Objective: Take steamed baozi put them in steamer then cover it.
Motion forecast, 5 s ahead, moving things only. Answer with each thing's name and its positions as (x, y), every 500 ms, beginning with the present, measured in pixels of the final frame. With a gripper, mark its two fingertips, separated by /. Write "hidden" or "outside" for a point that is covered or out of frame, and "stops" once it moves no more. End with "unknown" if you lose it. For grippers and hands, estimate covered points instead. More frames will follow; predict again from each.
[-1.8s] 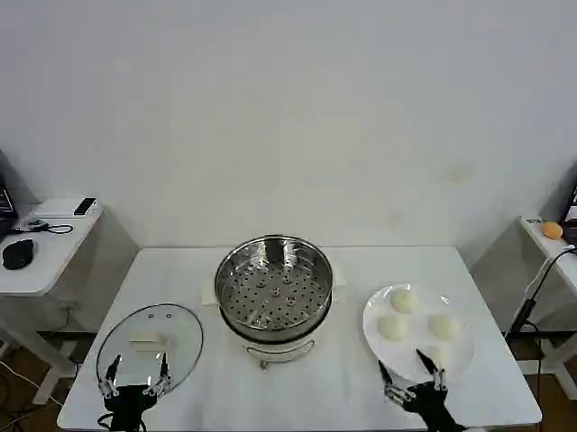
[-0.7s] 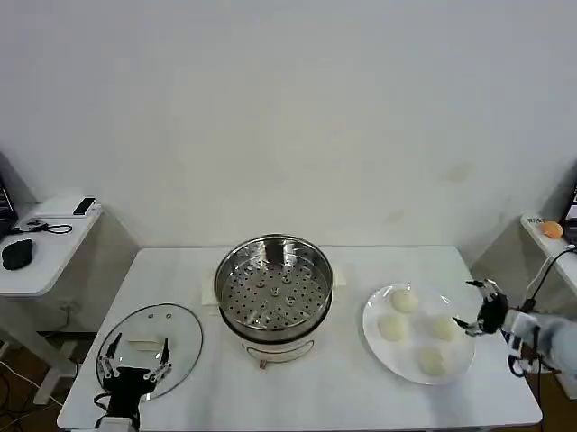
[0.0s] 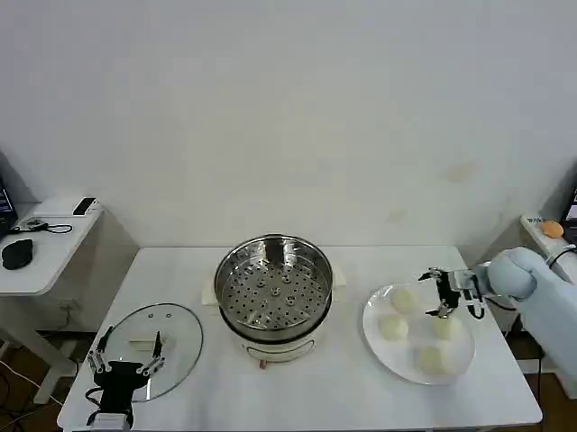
white baozi: (404, 300) (404, 300) (404, 300) (408, 295) (397, 262) (358, 234) (302, 242) (281, 255) (274, 261) stops
robot's left gripper: (119, 324)/(159, 328) (114, 322)/(155, 327) (114, 322)/(155, 326) (114, 322)/(155, 326) (109, 319)/(151, 324) (102, 317)/(145, 322) (91, 318)/(135, 322) (88, 319)/(132, 323) (87, 321)/(131, 324) (89, 322)/(133, 326) (89, 315)/(132, 319)
robot's right gripper: (417, 313)/(410, 286) (406, 316)/(399, 290) (405, 314)/(398, 292) (409, 309)/(402, 288) (396, 266)/(387, 244) (338, 239)/(326, 217) (295, 261)/(276, 244) (283, 273)/(263, 261) (282, 275)/(257, 262) (283, 258)/(258, 241) (350, 258)/(330, 233)

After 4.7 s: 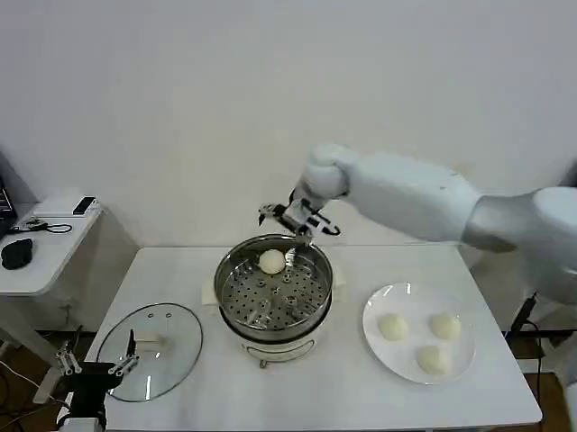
white baozi: (392, 327) (392, 327) (392, 327) (392, 327) (392, 327) (393, 325) (389, 311) (361, 267) (307, 250) (279, 260) (262, 272)
robot's left gripper: (91, 322)/(134, 325) (91, 311)/(134, 315) (94, 308)/(137, 313) (89, 311)/(132, 315) (85, 311)/(128, 316) (84, 311)/(128, 315) (85, 309)/(129, 313) (87, 301)/(131, 306) (81, 297)/(125, 301) (75, 295)/(120, 299) (72, 294)/(117, 298)
robot's right gripper: (299, 247)/(275, 227) (384, 279)/(365, 252) (412, 332)/(399, 302) (409, 341)/(399, 312) (398, 341)/(390, 316) (393, 341)/(387, 320) (396, 319)/(390, 297) (363, 268)/(357, 245) (295, 266)/(291, 242) (253, 283)/(252, 260) (239, 296)/(239, 273)

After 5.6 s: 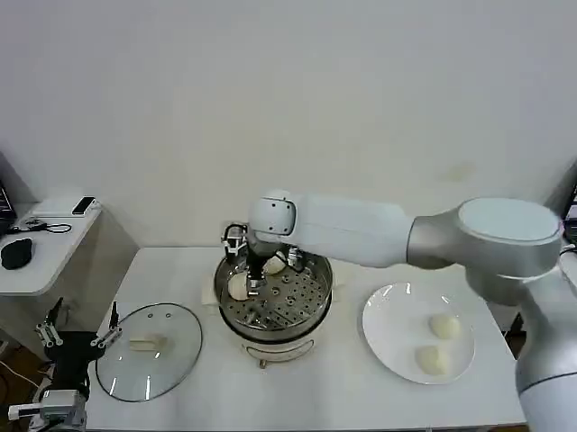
white baozi: (434, 360) (434, 360) (434, 360) (434, 360) (434, 360) (434, 360) (434, 359) (434, 358) (431, 327) (394, 274) (321, 252)
robot's left gripper: (71, 294)/(116, 298) (83, 290)/(128, 294) (90, 291)/(133, 296) (93, 290)/(135, 294) (106, 289)/(145, 292) (103, 287)/(143, 291) (103, 287)/(142, 291) (98, 283)/(138, 287) (97, 282)/(137, 286) (93, 278)/(134, 282) (84, 281)/(126, 284)
robot's right gripper: (245, 294)/(244, 266) (294, 271)/(289, 241) (372, 292)/(365, 261) (425, 345)/(416, 313) (453, 373)/(441, 341) (441, 377)/(431, 346) (433, 375)/(425, 349) (434, 371)/(426, 347) (427, 336)/(420, 313) (386, 286)/(378, 263) (316, 272)/(304, 250)

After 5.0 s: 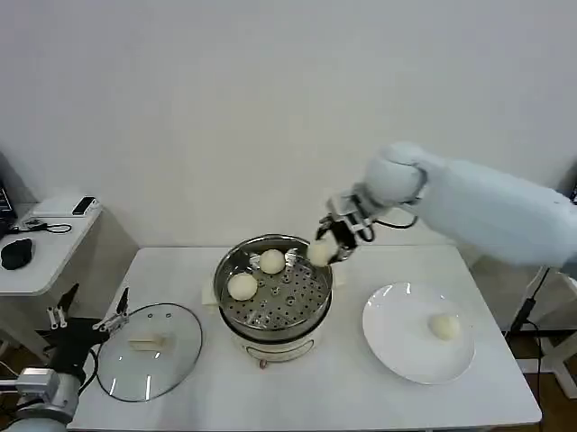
white baozi: (321, 252) (282, 289) (274, 306) stops
robot's left gripper: (84, 281)/(126, 284) (76, 278)/(120, 281) (73, 279)/(117, 282) (72, 278)/(117, 280) (76, 275)/(119, 278) (91, 271)/(133, 276) (99, 270)/(140, 277) (98, 273)/(139, 279) (93, 274)/(134, 280) stops
robot's right gripper: (316, 272)/(304, 250) (287, 307)/(270, 289) (281, 321)/(261, 306) (284, 322)/(257, 305) (299, 291)/(275, 269) (379, 284)/(361, 257) (442, 329)/(431, 299) (468, 346)/(459, 317) (456, 343)/(449, 315) (449, 341)/(442, 315) (448, 339)/(443, 317)

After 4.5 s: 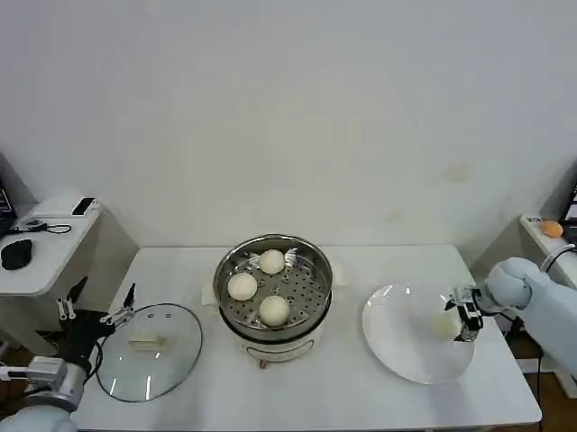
white baozi: (444, 326) (447, 320) (445, 308) (396, 271) (345, 244) (298, 256) (294, 273) (294, 278) stops
robot's left gripper: (93, 274)/(134, 280) (94, 273)/(135, 279) (94, 271)/(134, 277) (101, 271)/(141, 277) (101, 273)/(141, 278) (97, 274)/(137, 280) (96, 275)/(135, 280) (96, 275)/(135, 280) (97, 275)/(137, 280) (105, 275)/(144, 280) (115, 287)/(153, 293)
robot's right gripper: (449, 341)/(442, 315) (448, 339)/(443, 317) (447, 322)/(441, 299) (413, 274)/(408, 250) (341, 256)/(337, 232) (295, 271)/(294, 248) (294, 287)/(295, 264) (293, 291)/(294, 264) (293, 274)/(295, 246) (272, 249)/(284, 220) (303, 216)/(332, 195)

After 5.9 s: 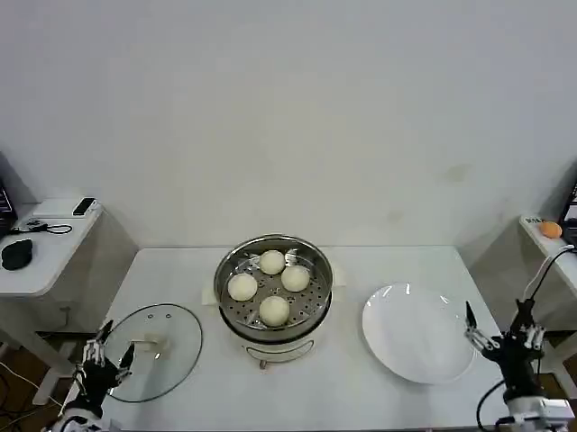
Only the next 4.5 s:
glass lid with cream handle: (150, 352) (150, 352) (150, 352) (150, 352) (148, 351) (142, 343) (131, 317) (142, 291) (192, 283) (234, 280)
robot's left gripper: (119, 321)/(139, 341) (136, 330)/(148, 352) (140, 322)/(150, 343) (142, 312)/(150, 334) (148, 320)/(148, 320) (147, 318)/(147, 318) (126, 290)/(126, 290) (129, 253)/(129, 253) (180, 239)/(180, 239) (230, 249)/(230, 249)
robot's right gripper: (472, 297)/(514, 295) (481, 315)/(524, 314) (480, 324)/(523, 323) (479, 327)/(522, 326) (476, 328)/(518, 326) (469, 328)/(511, 325) (461, 329)/(502, 325) (456, 331)/(496, 326) (452, 334)/(492, 328) (439, 335)/(477, 329)

